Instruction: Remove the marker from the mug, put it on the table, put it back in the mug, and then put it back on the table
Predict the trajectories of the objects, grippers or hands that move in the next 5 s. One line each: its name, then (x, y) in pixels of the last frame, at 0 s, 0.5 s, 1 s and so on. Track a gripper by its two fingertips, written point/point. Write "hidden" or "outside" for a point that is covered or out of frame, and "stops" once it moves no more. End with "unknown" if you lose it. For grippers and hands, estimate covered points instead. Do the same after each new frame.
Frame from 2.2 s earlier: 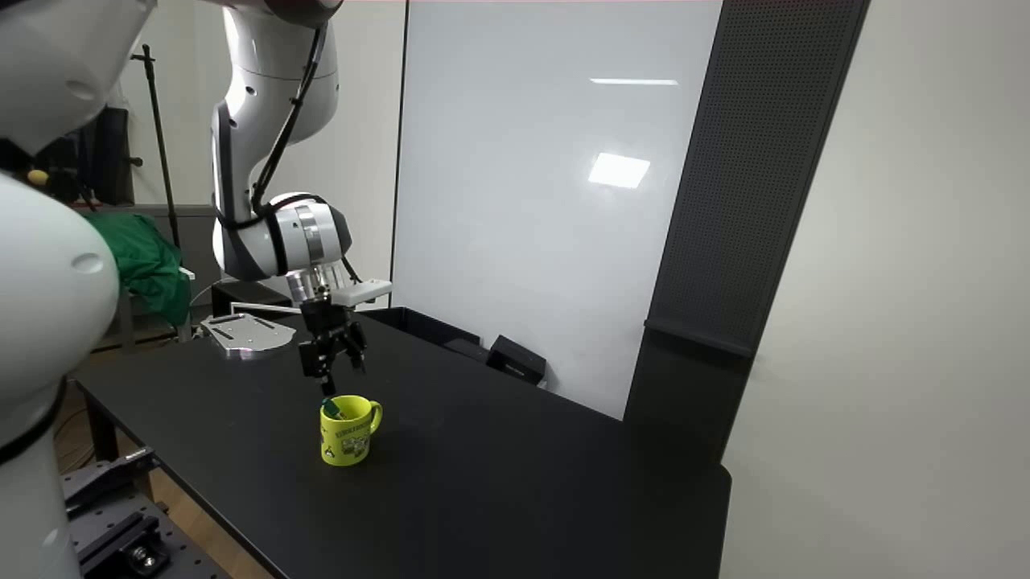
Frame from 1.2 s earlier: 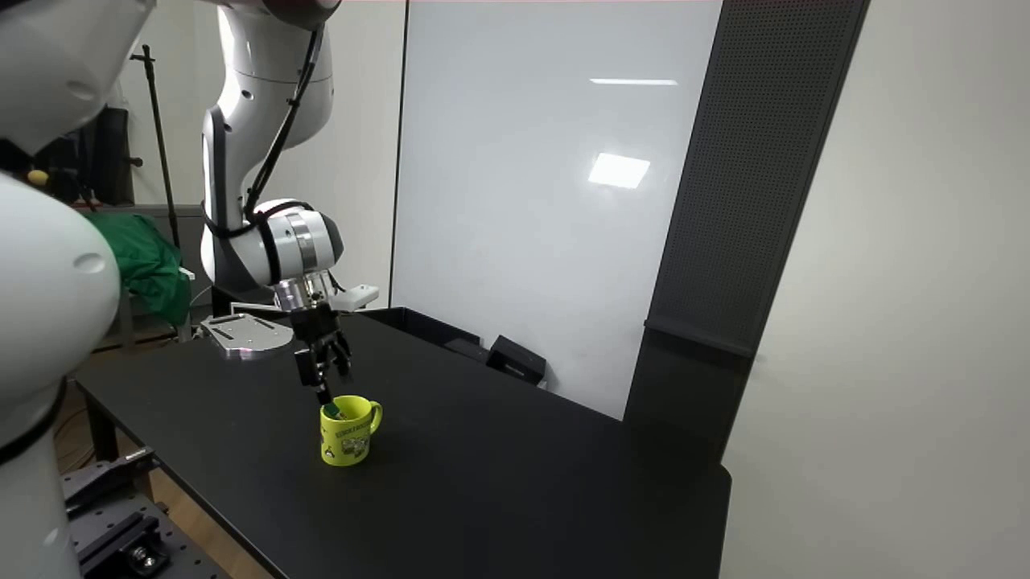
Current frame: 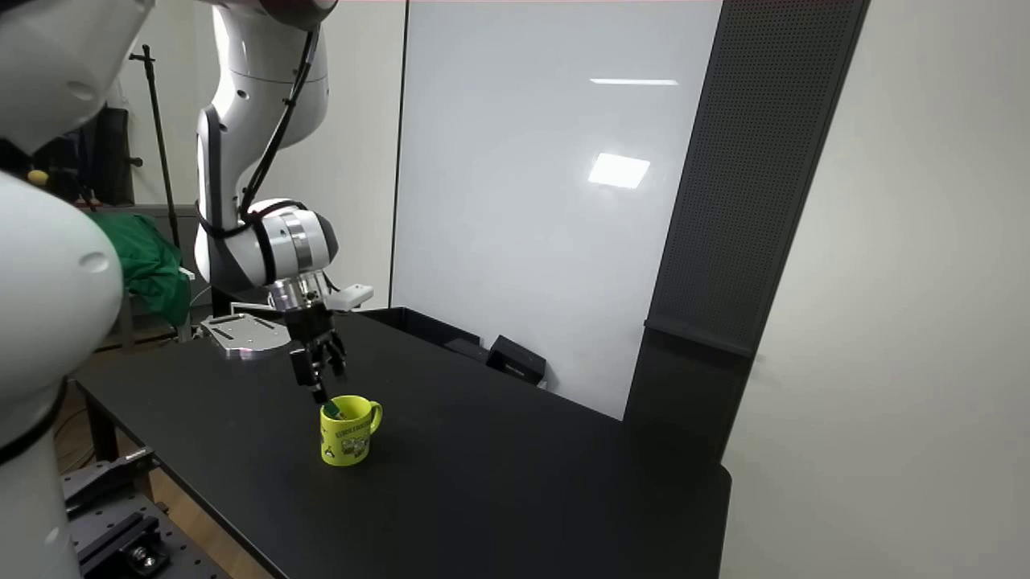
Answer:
green marker: (338, 417) (338, 417) (338, 417) (339, 416) (340, 415) (341, 413) (344, 402) (348, 388) (356, 368) (369, 350) (387, 349)
gripper: (342, 381)/(324, 400) (339, 379)/(323, 398) (335, 383)/(321, 403) (334, 390)/(323, 406) (332, 397)/(328, 402) (332, 395)/(329, 399) (329, 379)/(327, 383) (337, 360)/(335, 363) (342, 340)/(339, 343) (355, 324)/(353, 327) (381, 317)/(379, 321)

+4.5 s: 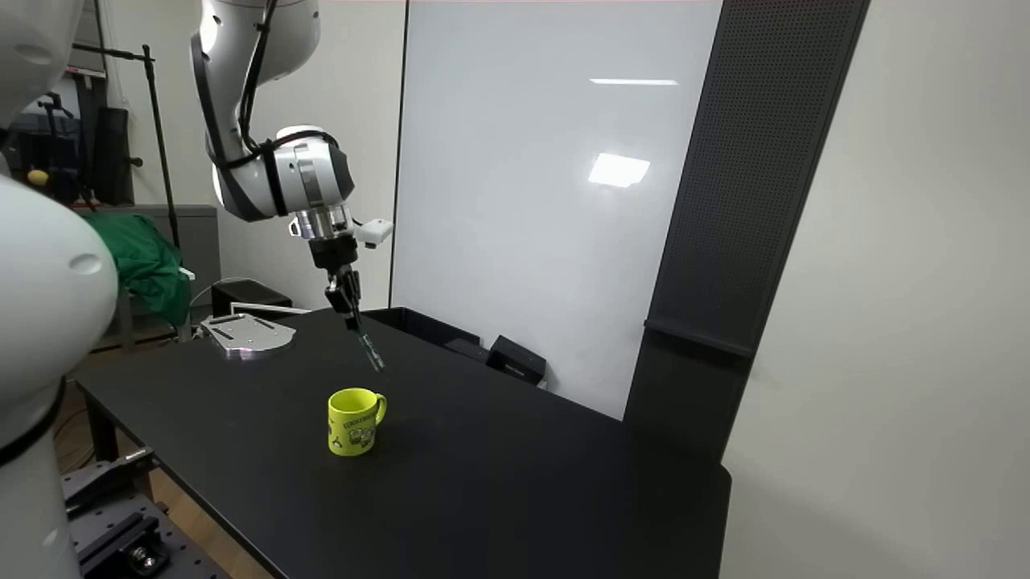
green marker: (370, 349) (388, 349) (404, 349) (404, 349) (406, 349) (419, 346) (428, 348) (430, 359) (430, 371) (433, 381) (436, 390)
gripper: (356, 323)/(354, 327) (382, 317)/(381, 321) (390, 328)/(389, 331) (390, 327)/(389, 331) (391, 328)/(389, 332) (404, 324)/(403, 328) (412, 328)/(412, 332) (418, 341)/(417, 345) (417, 355)/(416, 359) (413, 363)/(412, 367) (417, 375)/(415, 379)

